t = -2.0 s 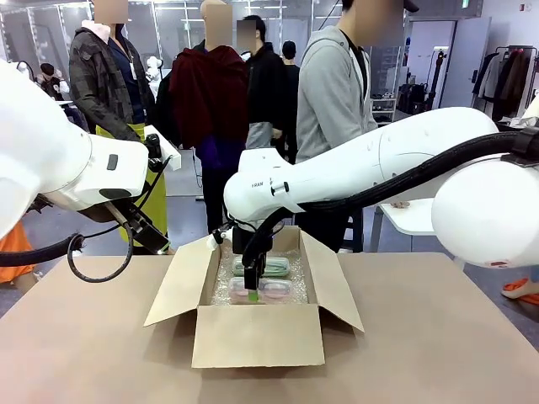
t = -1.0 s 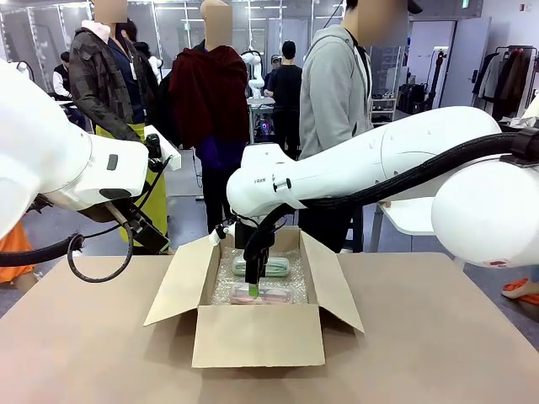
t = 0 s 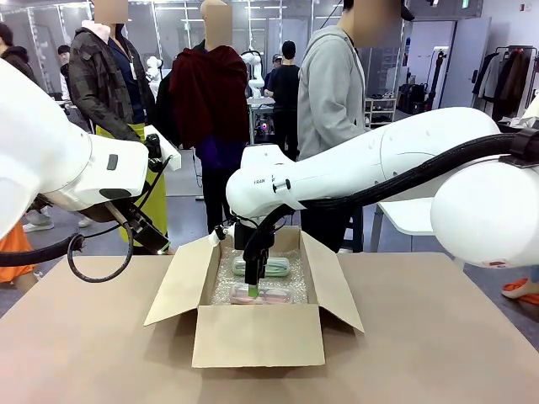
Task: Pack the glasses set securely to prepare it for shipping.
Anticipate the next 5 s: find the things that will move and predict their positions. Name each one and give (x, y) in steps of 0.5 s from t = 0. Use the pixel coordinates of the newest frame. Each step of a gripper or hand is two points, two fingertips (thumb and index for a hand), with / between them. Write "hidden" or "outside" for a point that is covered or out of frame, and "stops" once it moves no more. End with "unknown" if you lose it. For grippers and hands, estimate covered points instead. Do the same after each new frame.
robot's left gripper: (161, 248)/(135, 216) (161, 248)/(135, 216) (155, 241)/(127, 210) (148, 185)/(107, 160) (167, 164)/(122, 144) (169, 163)/(124, 143) (168, 165)/(123, 147) (158, 205)/(121, 198) (143, 245)/(111, 253) (141, 255)/(109, 265) (144, 260)/(113, 272)
robot's right gripper: (261, 279)/(253, 296) (261, 279)/(253, 296) (259, 270)/(251, 287) (282, 247)/(269, 263) (345, 248)/(324, 263) (331, 246)/(312, 260) stops

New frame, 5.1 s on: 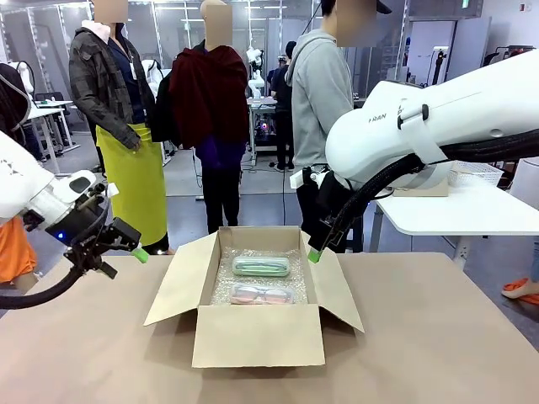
clear case with pink glasses: (262, 295) (262, 295) (262, 295) (262, 295) (262, 295) (262, 295) (262, 296) (264, 297) (256, 298) (213, 300) (165, 302)
green glasses case: (261, 266) (261, 266) (261, 266) (261, 266) (261, 266) (261, 266) (262, 266) (263, 267) (256, 267) (218, 269) (177, 271)
cardboard box lined with bubble wrap: (258, 295) (258, 295) (258, 295) (258, 295) (257, 294) (256, 293) (256, 293) (257, 294) (248, 295) (200, 296) (149, 298)
robot's left gripper: (144, 264)/(115, 278) (146, 280)/(121, 299) (163, 291)/(141, 313) (171, 282)/(157, 308) (178, 281)/(175, 293) (169, 279)/(169, 282) (169, 275)/(168, 277) (170, 275)/(170, 276) (163, 273)/(163, 274) (109, 274)/(109, 275) (62, 275)/(62, 276)

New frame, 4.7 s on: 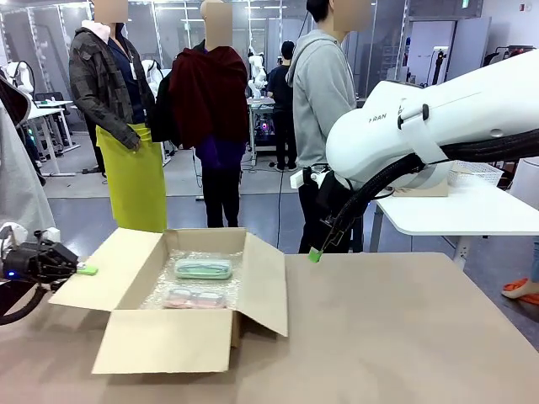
clear case with pink glasses: (195, 300) (144, 303) (120, 299) (115, 299) stops
green glasses case: (203, 269) (159, 272) (137, 269) (132, 268) stops
cardboard box lined with bubble wrap: (180, 296) (128, 300) (105, 297) (100, 296) stops
cardboard box lined with bubble wrap: (413, 178) (413, 178) (410, 178) hidden hidden hidden (271, 257) (258, 280) (252, 292) stops
hand on the left: outside outside outside outside (334, 157)/(332, 167) (296, 166)/(298, 176) (233, 182)/(241, 191) (208, 207)/(220, 215) (220, 220)/(228, 229) (249, 224)/(249, 232) (272, 225)/(266, 234)
hand on the right: outside outside outside outside outside outside (312, 212)/(318, 219) (309, 212)/(309, 227) outside outside outside
robot's left gripper: (94, 276)/(94, 277) (39, 276)/(39, 277) (8, 277)/(8, 278) (7, 277)/(7, 277) (5, 268)/(6, 284) (1, 257)/(0, 281) outside outside outside (9, 173)/(13, 197) (43, 147)/(56, 164)

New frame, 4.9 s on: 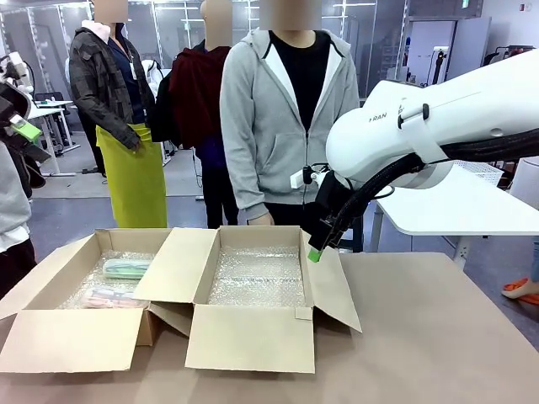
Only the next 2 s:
robot's left gripper: (37, 142)/(49, 162) (91, 182)/(95, 180) (118, 197)/(109, 185) stops

